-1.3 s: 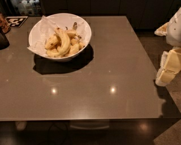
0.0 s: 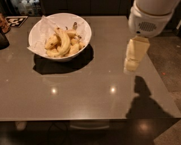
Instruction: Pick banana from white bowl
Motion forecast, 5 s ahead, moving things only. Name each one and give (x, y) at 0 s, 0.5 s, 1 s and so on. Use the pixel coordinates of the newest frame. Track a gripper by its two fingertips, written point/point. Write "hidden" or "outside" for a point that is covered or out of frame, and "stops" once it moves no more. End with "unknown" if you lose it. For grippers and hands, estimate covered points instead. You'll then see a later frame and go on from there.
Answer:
robot gripper: (128, 73)/(132, 25) (124, 72)/(129, 25) (110, 68)/(117, 21) (100, 64)/(107, 18) (94, 61)/(102, 16) (74, 53)/(89, 11) (64, 49)/(83, 10) (59, 47)/(81, 11) (54, 45)/(77, 16) (52, 44)/(72, 20) (52, 43)/(71, 24)

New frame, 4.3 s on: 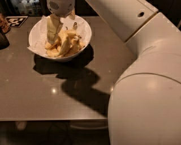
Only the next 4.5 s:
robot gripper: (51, 44)/(73, 19) (52, 43)/(71, 23) (53, 43)/(70, 26) (54, 44)/(68, 29) (55, 46)/(68, 34) (58, 44)/(66, 37) (58, 42)/(64, 37) (58, 41)/(63, 35) (60, 42)/(65, 35) (62, 44)/(66, 37)

